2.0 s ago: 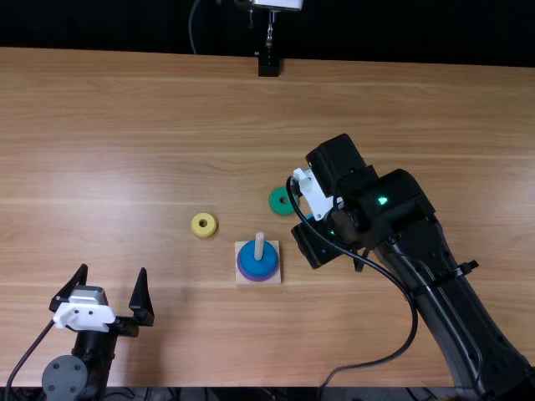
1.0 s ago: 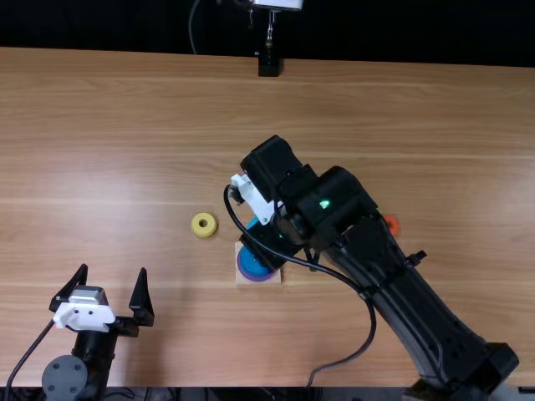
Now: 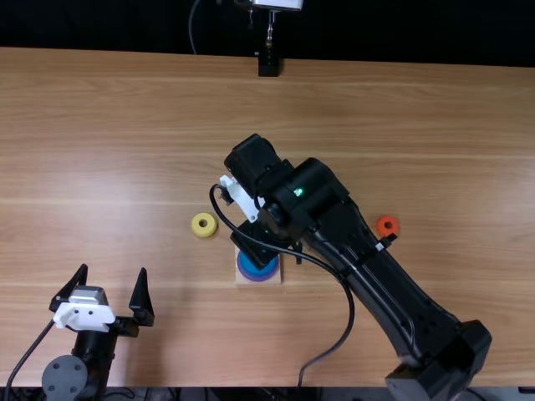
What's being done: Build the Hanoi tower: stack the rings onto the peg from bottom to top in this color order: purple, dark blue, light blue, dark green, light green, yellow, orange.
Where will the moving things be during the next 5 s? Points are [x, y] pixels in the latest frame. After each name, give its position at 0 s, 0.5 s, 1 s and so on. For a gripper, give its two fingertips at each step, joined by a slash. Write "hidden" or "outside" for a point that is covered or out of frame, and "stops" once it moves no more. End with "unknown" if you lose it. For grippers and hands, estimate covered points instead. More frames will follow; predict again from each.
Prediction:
light blue ring: [258, 239] [258, 255] stops
robot's right gripper: [245, 252]/[273, 227] [240, 250]/[276, 217] [213, 202]/[257, 166] [246, 176]/[293, 149] [246, 188]/[291, 173] [266, 189]/[310, 177] [266, 193]/[309, 178] [267, 197]/[309, 182] [264, 200]/[306, 185] [261, 200]/[303, 184] [263, 205]/[305, 190]

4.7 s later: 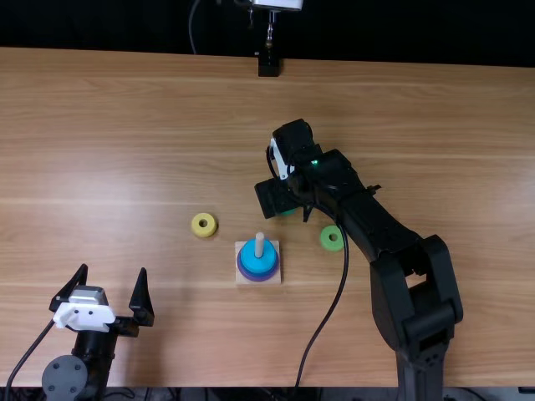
dark green ring: [283, 200] hidden hidden [286, 212] hidden hidden hidden hidden hidden hidden hidden
robot's right gripper: [261, 200]/[303, 185] [263, 205]/[305, 190] [271, 202]/[297, 193] [269, 211]/[296, 199] [269, 213]/[296, 199] [278, 214]/[306, 198] [267, 221]/[296, 201] [257, 229]/[285, 207] [248, 237]/[275, 213] [246, 238]/[273, 215] [246, 248]/[272, 224]

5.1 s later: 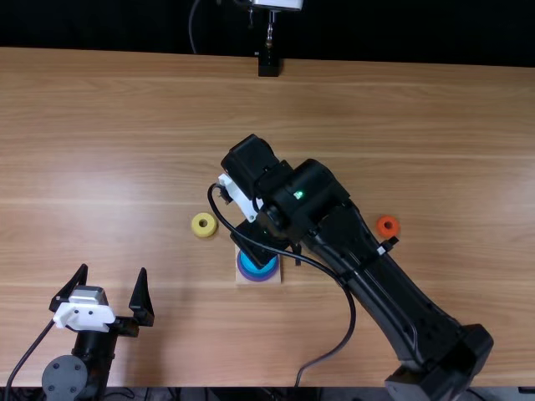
robot's right gripper: [246, 249]/[273, 225] [245, 249]/[272, 225] [245, 248]/[272, 224] [243, 245]/[270, 220] [244, 245]/[271, 221] [245, 248]/[272, 224] [243, 248]/[270, 224] [243, 251]/[270, 226] [242, 259]/[278, 225] [232, 248]/[274, 209] [242, 239]/[268, 214]

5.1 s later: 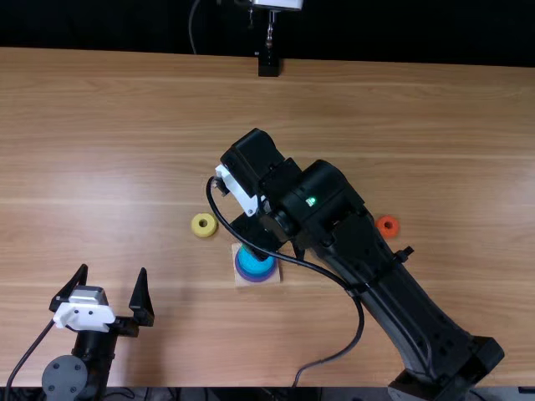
robot's right gripper: [244, 237]/[267, 216] [249, 236]/[256, 229] [254, 237]/[255, 236] [254, 236]/[254, 236] [251, 236]/[251, 236] [244, 235]/[244, 235] [255, 222]/[255, 222] [250, 222]/[261, 212] [246, 192]/[280, 169] [301, 203]/[344, 184] [312, 222]/[356, 210]

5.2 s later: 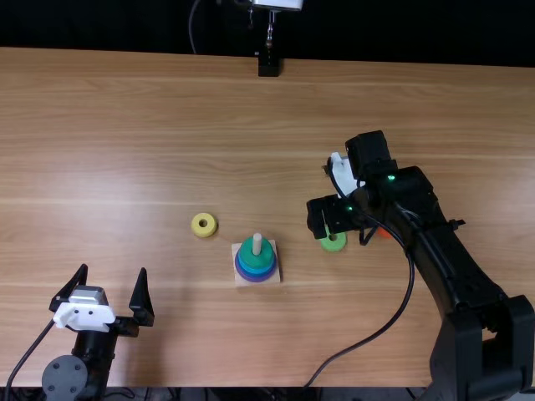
robot's right gripper: [308, 222]/[352, 210] [312, 231]/[356, 220] [312, 226]/[357, 214] [311, 231]/[356, 221] [308, 238]/[353, 226] [309, 243]/[353, 231] [314, 243]/[348, 234] [316, 241]/[341, 234] [305, 228]/[330, 219] [296, 222]/[322, 208] [277, 217]/[302, 199]

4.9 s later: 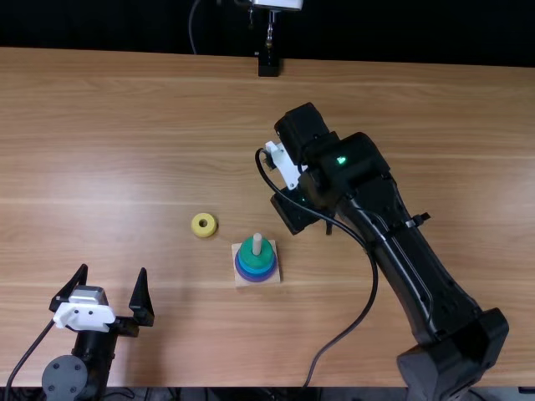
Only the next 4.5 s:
robot's right gripper: [283, 216]/[308, 198] [254, 226]/[278, 205] [250, 236]/[274, 213] [246, 241]/[269, 217] [247, 252]/[269, 228] [246, 251]/[269, 227] [245, 251]/[268, 227] [240, 244]/[263, 220] stops

